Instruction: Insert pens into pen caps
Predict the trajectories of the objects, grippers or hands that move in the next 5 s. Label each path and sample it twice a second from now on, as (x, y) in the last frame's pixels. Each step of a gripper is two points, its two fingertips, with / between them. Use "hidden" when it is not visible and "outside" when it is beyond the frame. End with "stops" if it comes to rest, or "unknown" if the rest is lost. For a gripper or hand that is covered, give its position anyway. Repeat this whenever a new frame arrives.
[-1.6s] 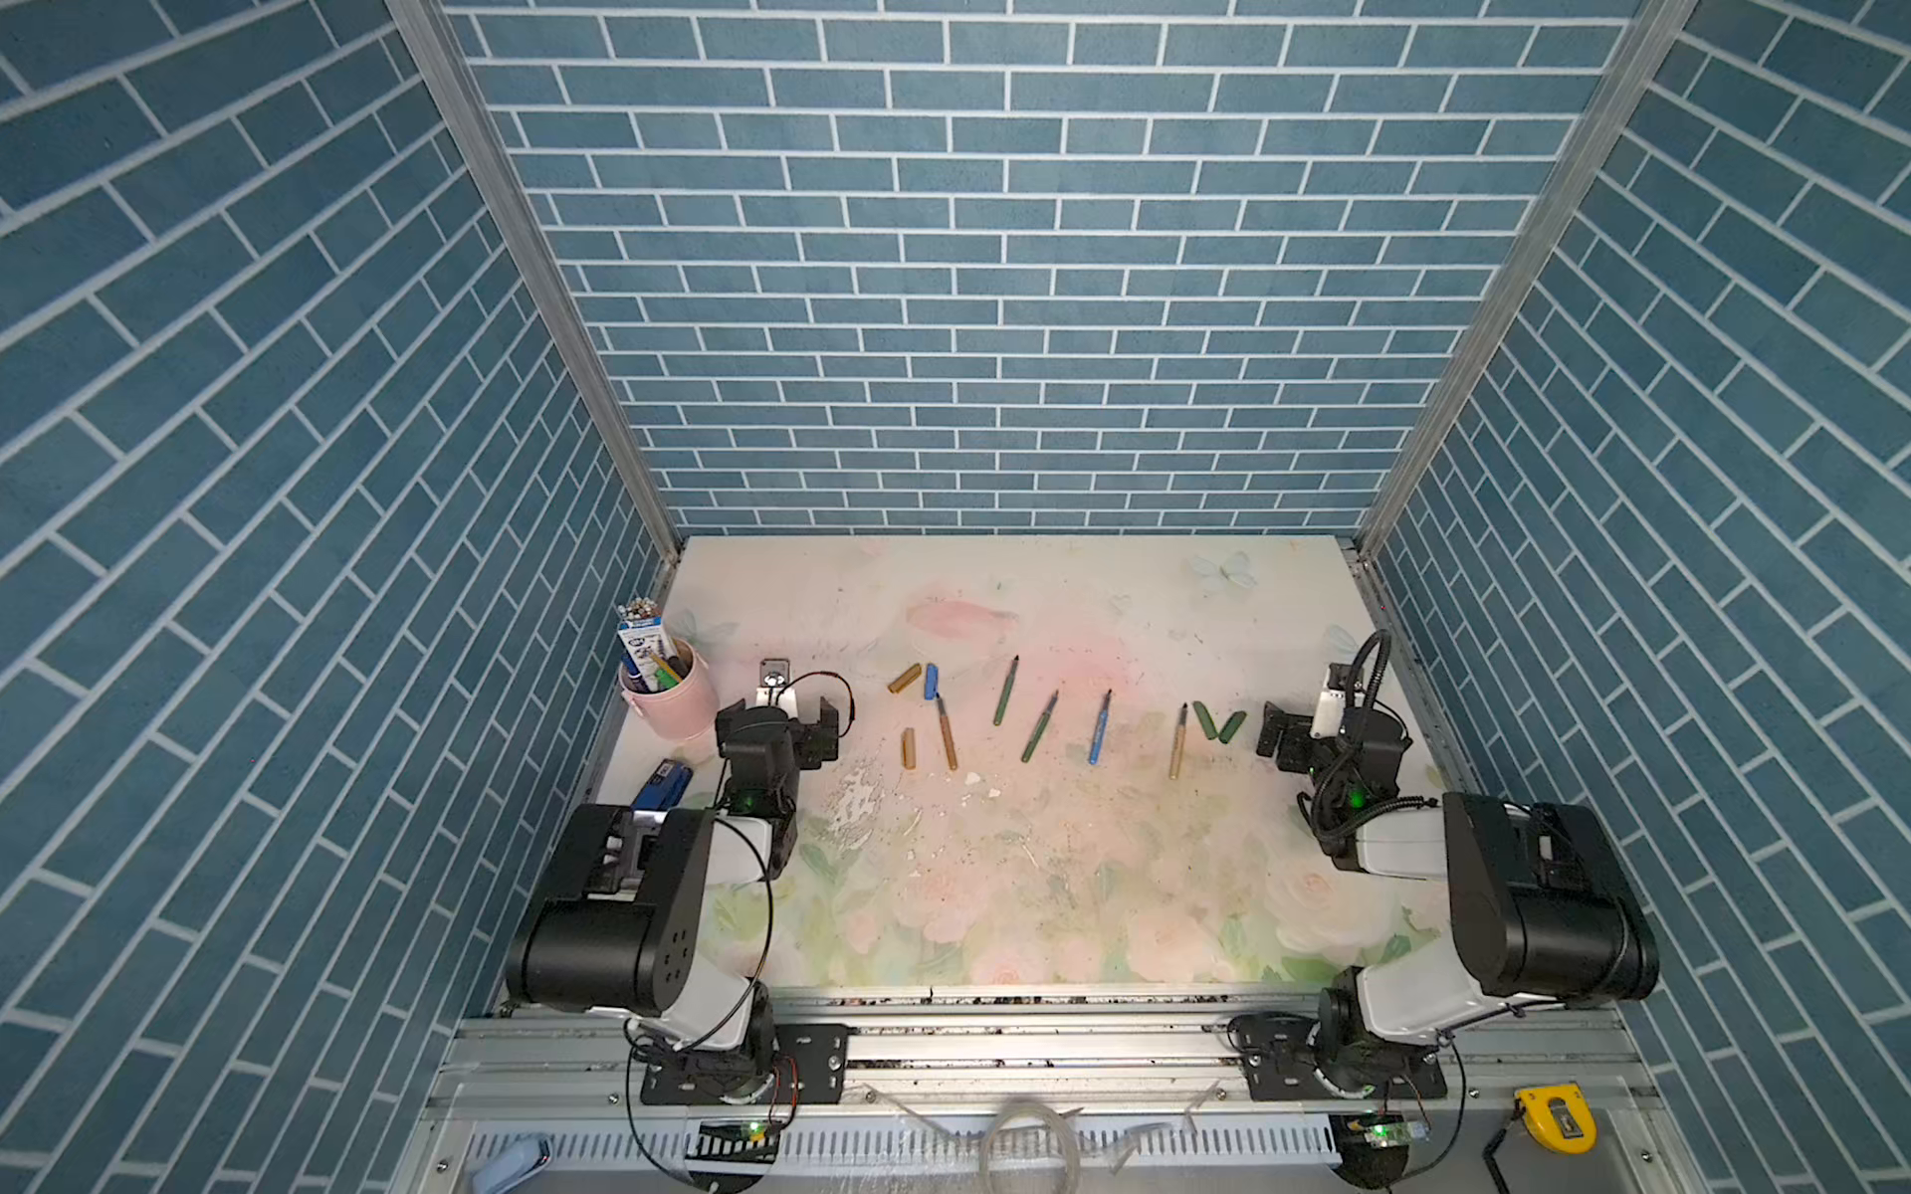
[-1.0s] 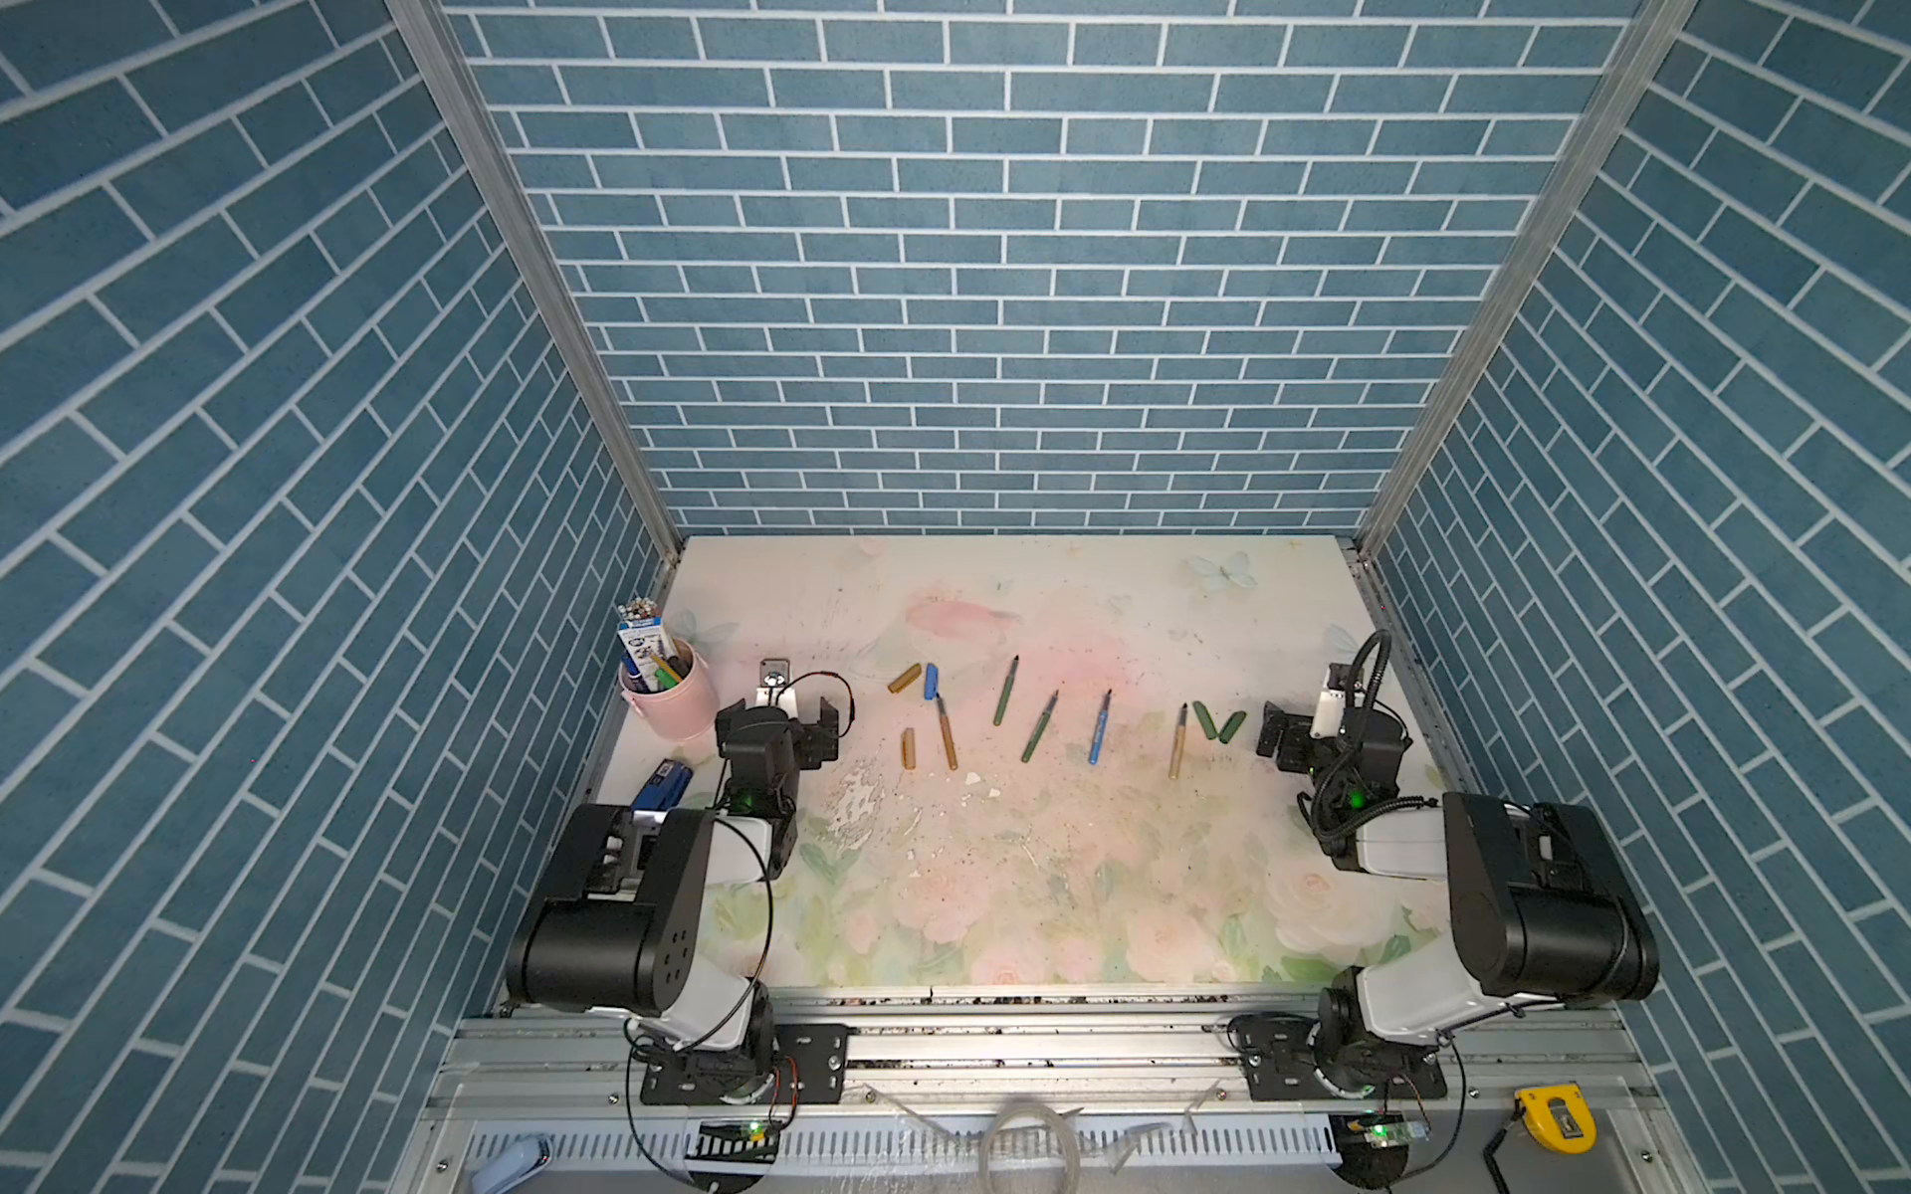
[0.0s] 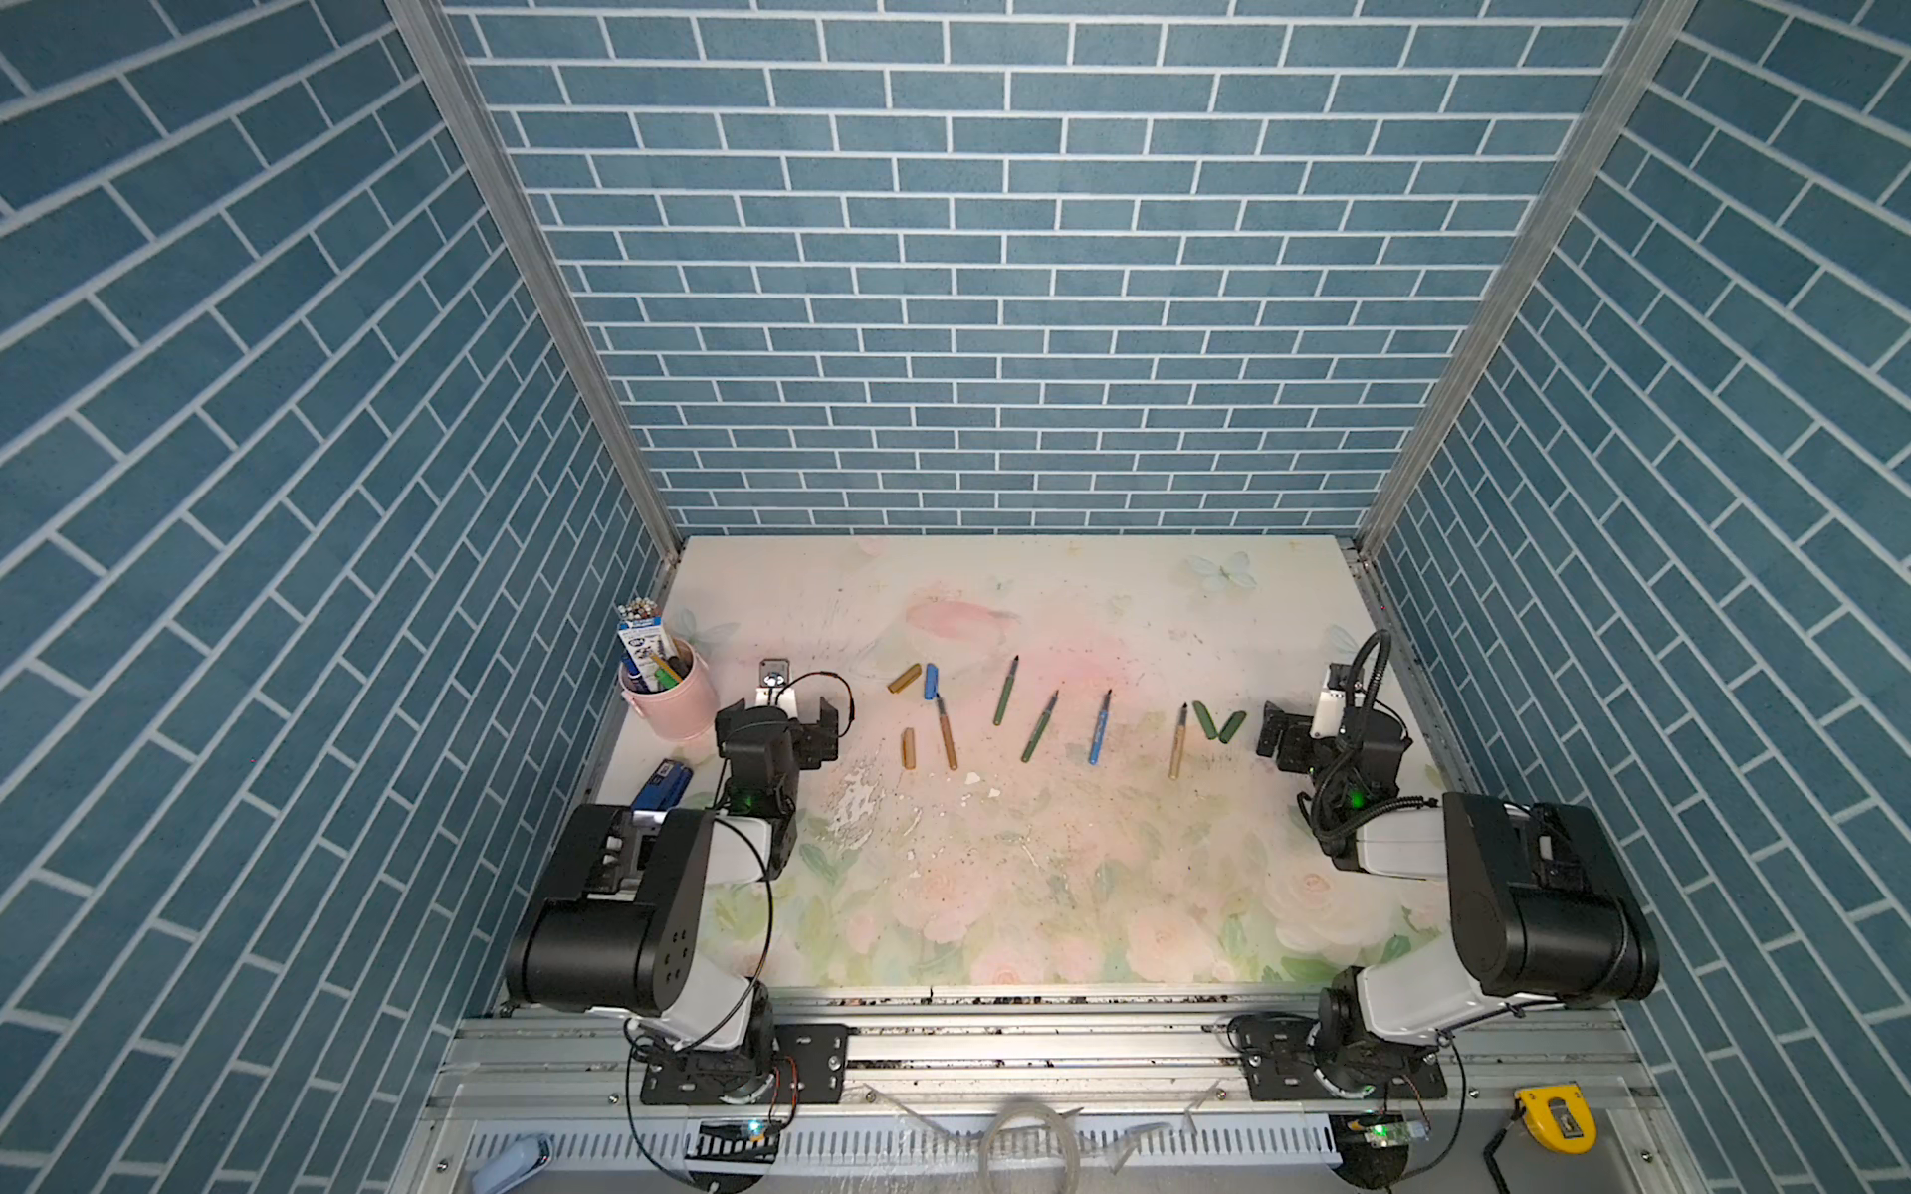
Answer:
robot's left gripper: (747, 703)/(821, 703) (715, 636)/(799, 631) (689, 599)/(765, 563) (739, 652)/(799, 612) (789, 645)/(840, 613) (820, 672)/(867, 640) stops
robot's right gripper: (1267, 707)/(1337, 716) (1286, 680)/(1360, 692) (1338, 612)/(1375, 631) (1321, 656)/(1339, 666) (1223, 655)/(1239, 661) (1053, 648)/(1072, 649) (974, 657)/(998, 656) (937, 670)/(965, 668) (926, 679)/(955, 676) (925, 677)/(953, 673) (951, 676)/(965, 673)

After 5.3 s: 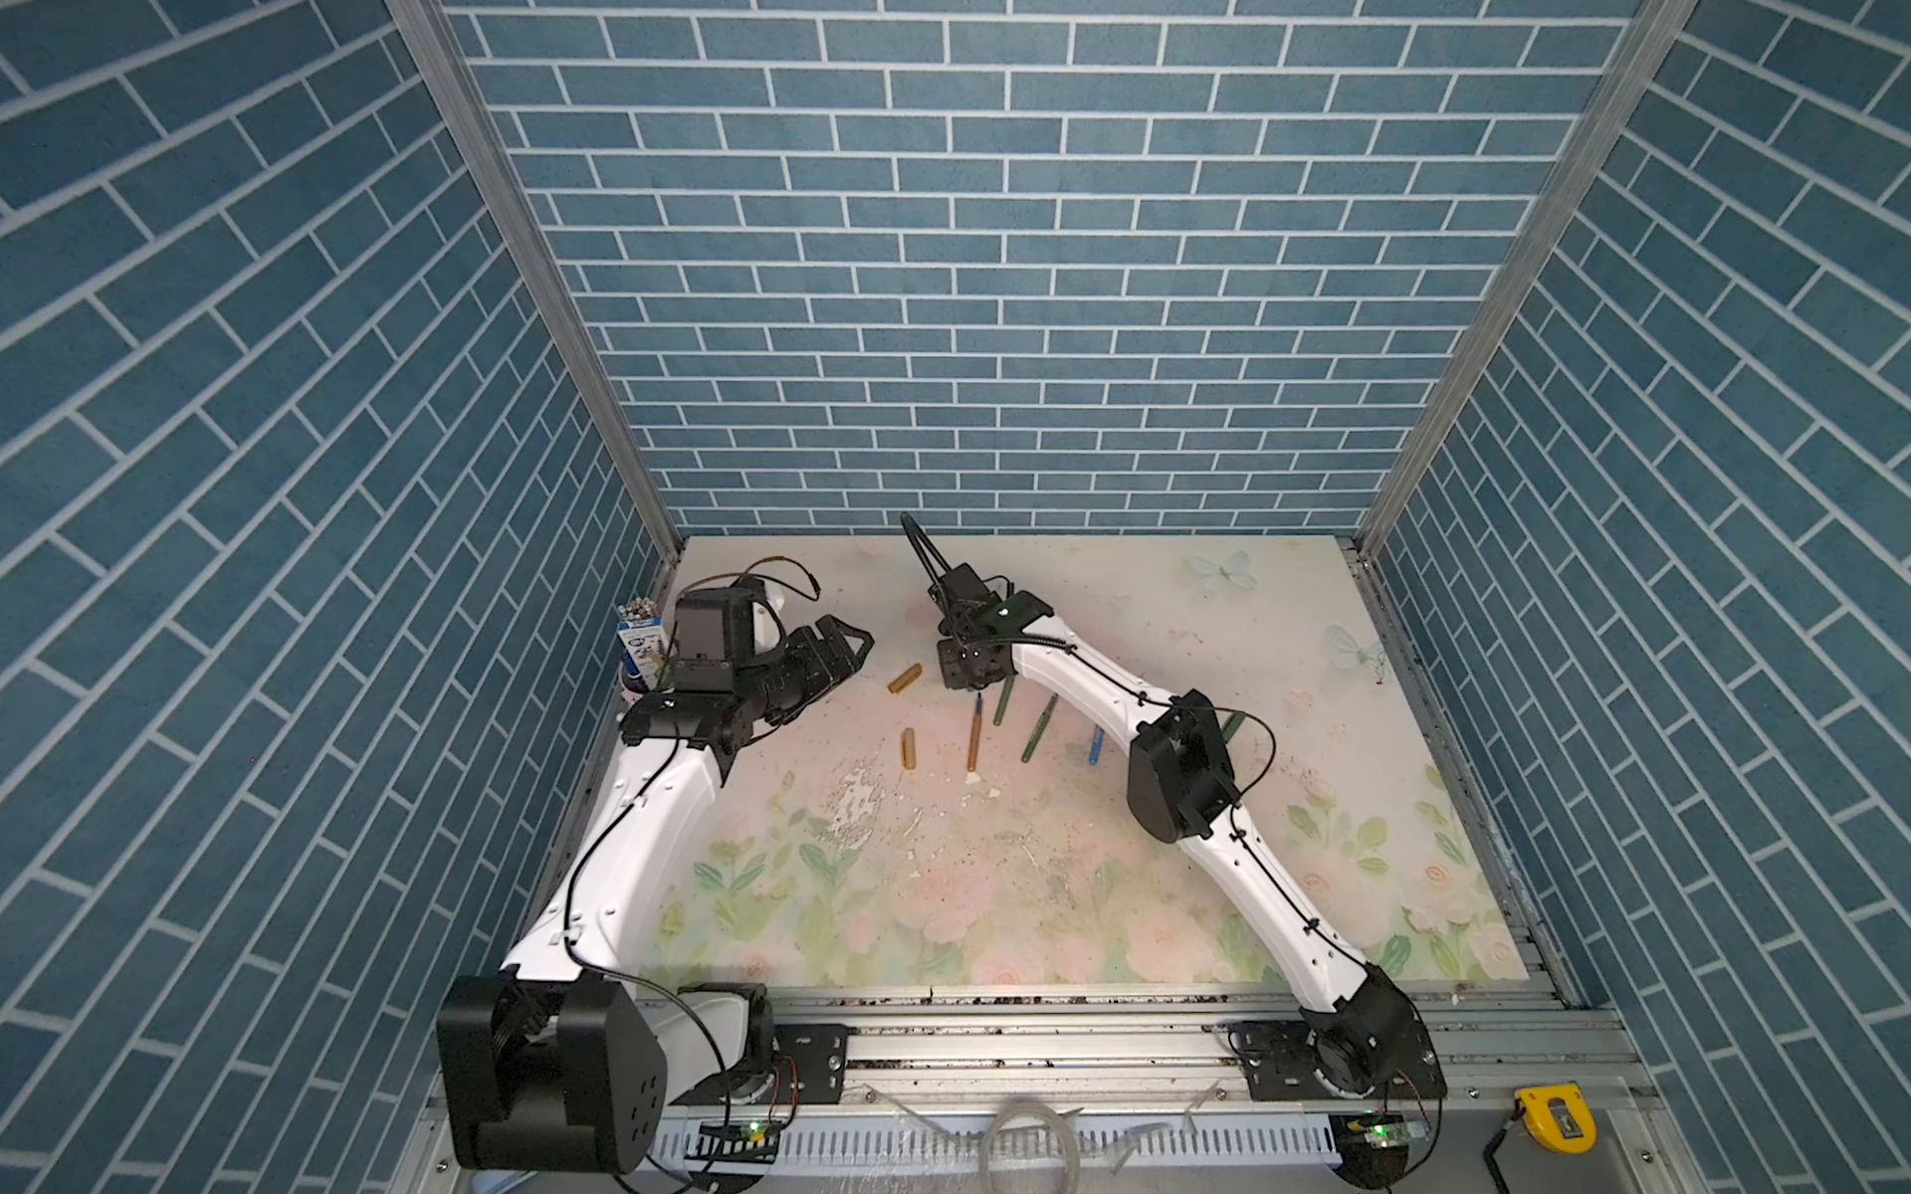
robot's left gripper: (827, 674)/(871, 639) (826, 674)/(870, 639) (826, 674)/(870, 639) (829, 670)/(873, 636) (832, 672)/(876, 638) (841, 675)/(885, 643) (856, 679)/(903, 651) (923, 682)/(978, 673) (979, 670)/(1029, 665) stops
robot's right gripper: (958, 672)/(968, 670) (963, 674)/(972, 672) (974, 677)/(983, 675) (993, 669)/(1002, 667) (1093, 675)/(1103, 675) (1142, 719)/(1154, 720) (1139, 710)/(1160, 712) (1118, 686)/(1136, 688) (1105, 695)/(1123, 696) (1099, 709)/(1113, 711) (1100, 713)/(1111, 715)

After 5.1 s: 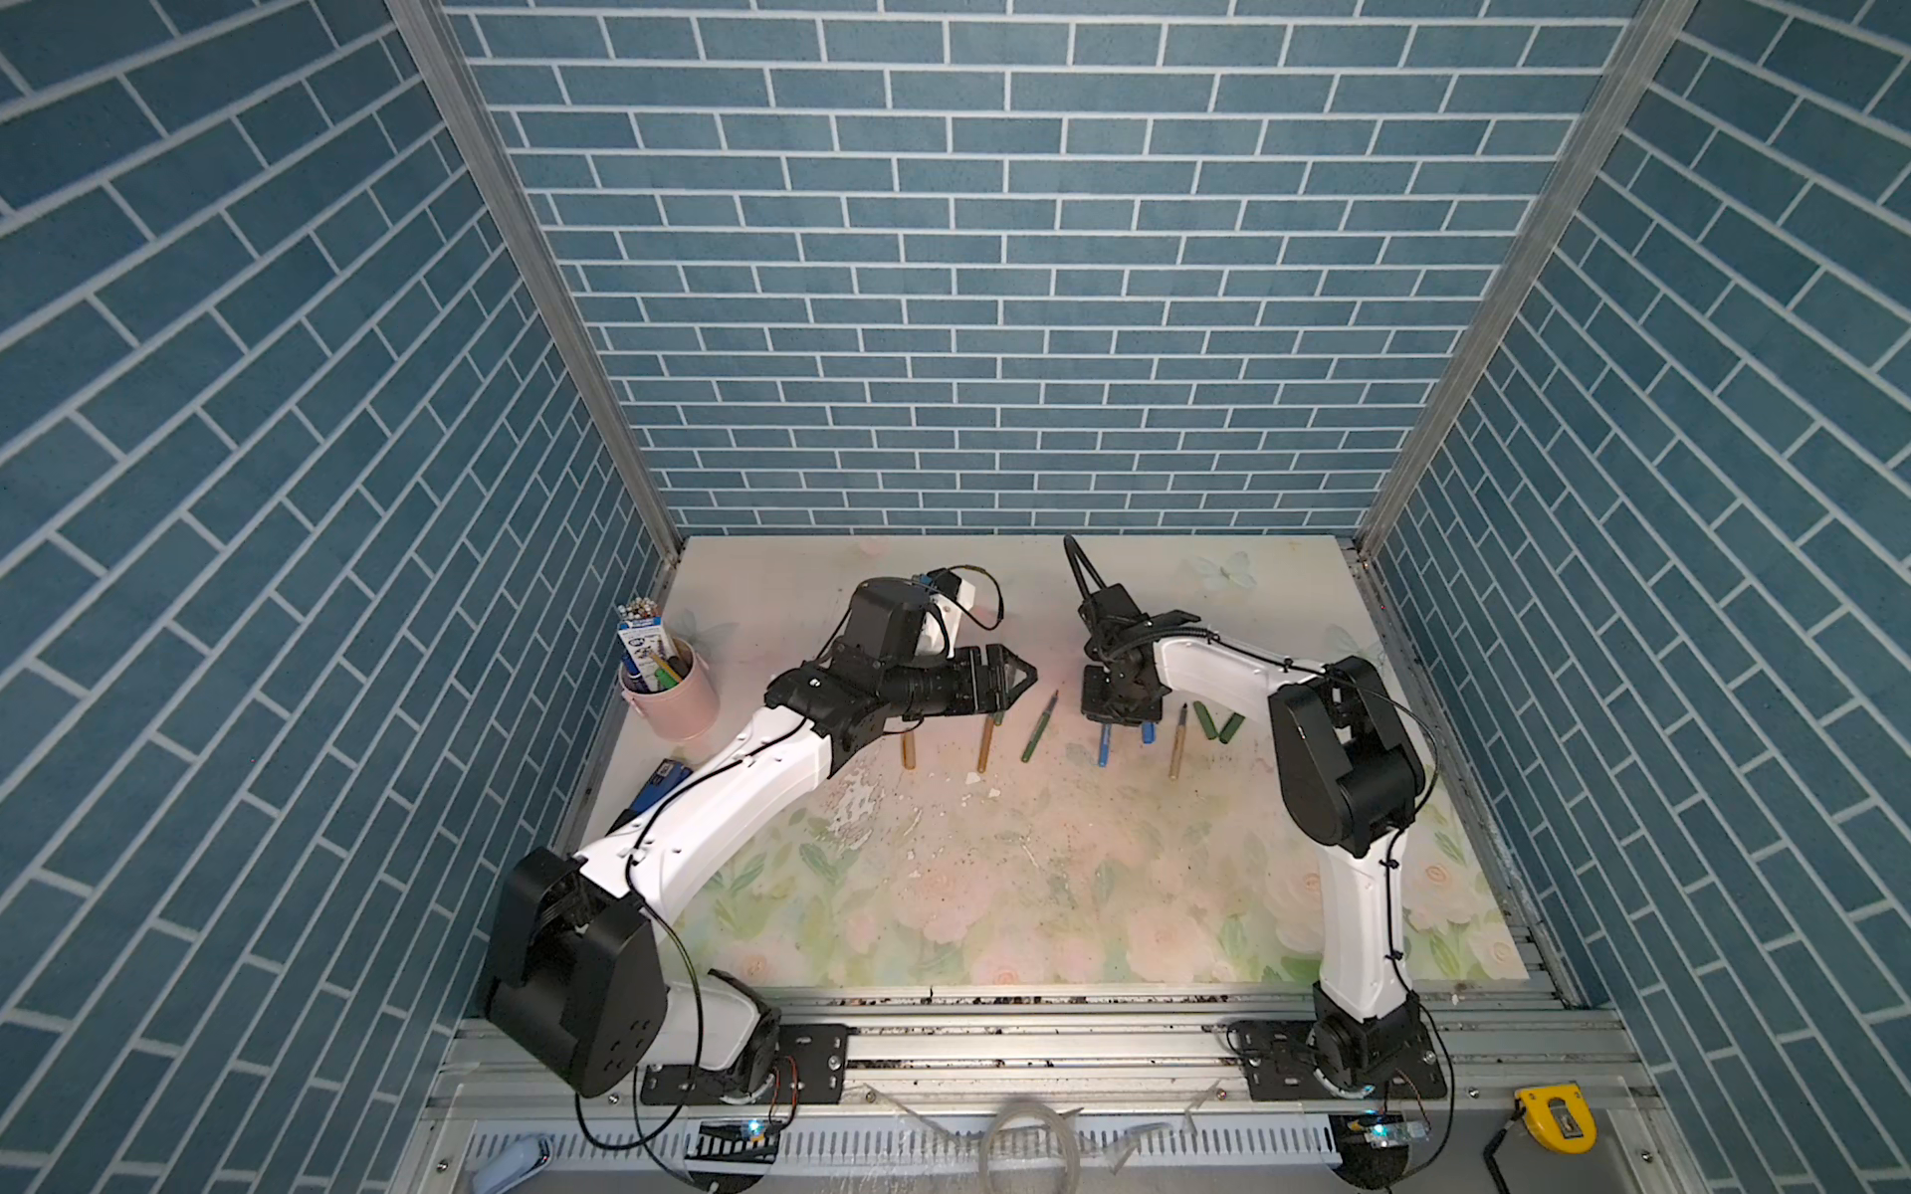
blue pen: (1105, 728) (1102, 725) (1102, 701) (1087, 666) (1066, 636) (1051, 639) (1041, 641) (1034, 638) (1032, 640) (1058, 660) (1083, 680)
robot's left gripper: (988, 681)/(1036, 675) (982, 677)/(1033, 673) (993, 679)/(1037, 679) (1015, 680)/(1052, 684) (1027, 679)/(1057, 684) (1038, 674)/(1060, 677) (1048, 676)/(1056, 676) (1047, 675)/(1051, 675) (1033, 669)/(1038, 670) (1040, 673)/(1046, 676) (1071, 692)/(1077, 698)
robot's right gripper: (1100, 715)/(1110, 717) (1098, 712)/(1105, 713) (1100, 685)/(1106, 687) (1081, 646)/(1087, 647) (1062, 621)/(1067, 621) (1047, 622)/(1052, 623) (1037, 626)/(1042, 627) (1033, 626)/(1039, 627) (1067, 625)/(1078, 626) (1163, 652)/(1179, 657) (1160, 728)/(1169, 730)

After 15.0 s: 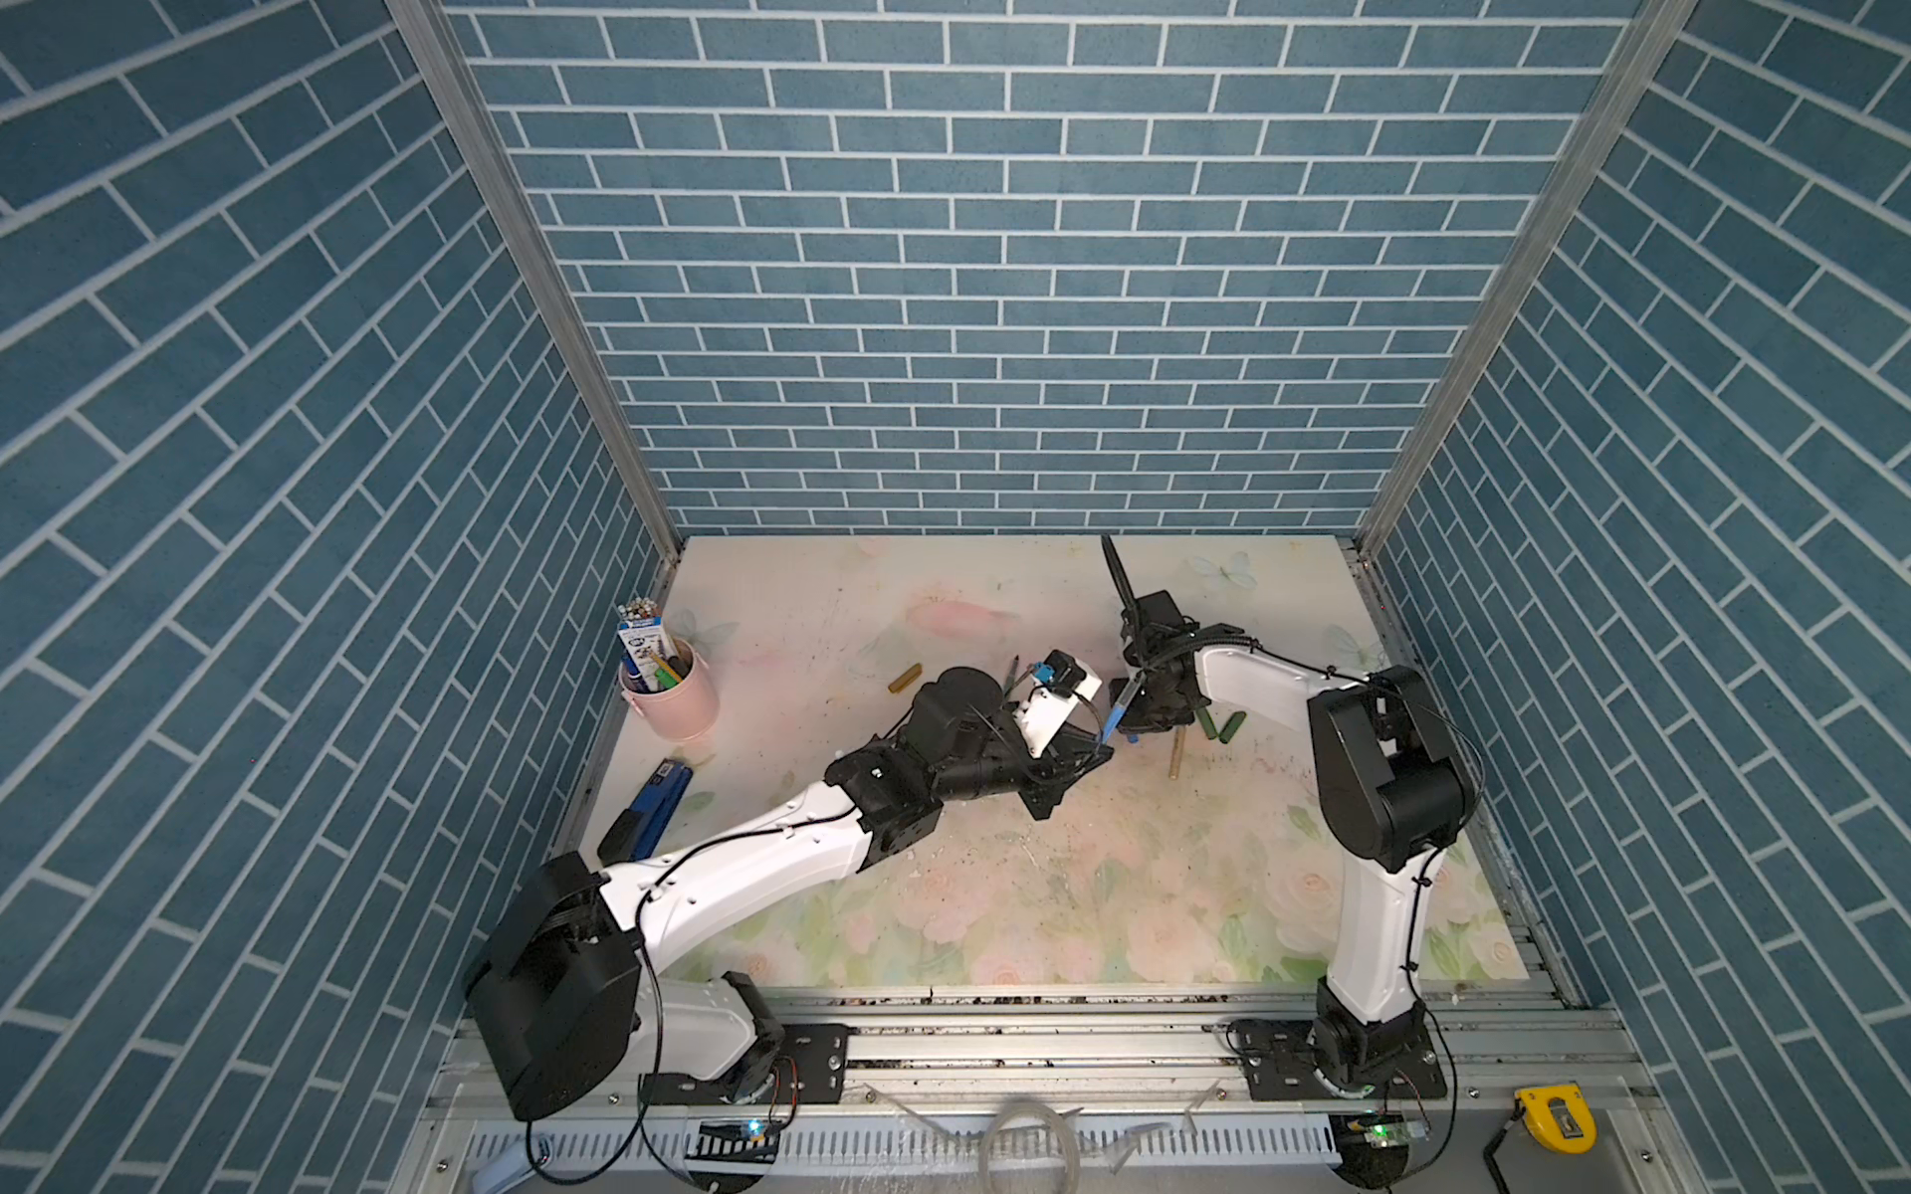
blue pen cap: (1135, 722) (1123, 684) (1120, 628) (1121, 589) (1099, 601) (1094, 609) (1093, 615) (1080, 615) stops
blue pen: (1120, 710) (1099, 698) (1080, 685) (1072, 681) (1077, 683) (1077, 684) (1075, 684) (1067, 668) stops
robot's left gripper: (1106, 747)/(1112, 754) (1090, 732)/(1096, 739) (1072, 716)/(1078, 723) (1070, 715)/(1076, 720) (1074, 720)/(1080, 725) (1074, 719)/(1081, 724) (1072, 716)/(1079, 721) (1072, 699)/(1079, 703) stops
robot's right gripper: (1122, 724)/(1129, 723) (1122, 685)/(1128, 685) (1111, 632)/(1117, 631) (1116, 586)/(1121, 584) (1094, 599)/(1098, 598) (1092, 605)/(1097, 604) (1088, 616)/(1092, 615) (1073, 617)/(1077, 616) (1064, 620)/(1069, 618) (1048, 640)/(1058, 635) (1056, 652)/(1075, 643)

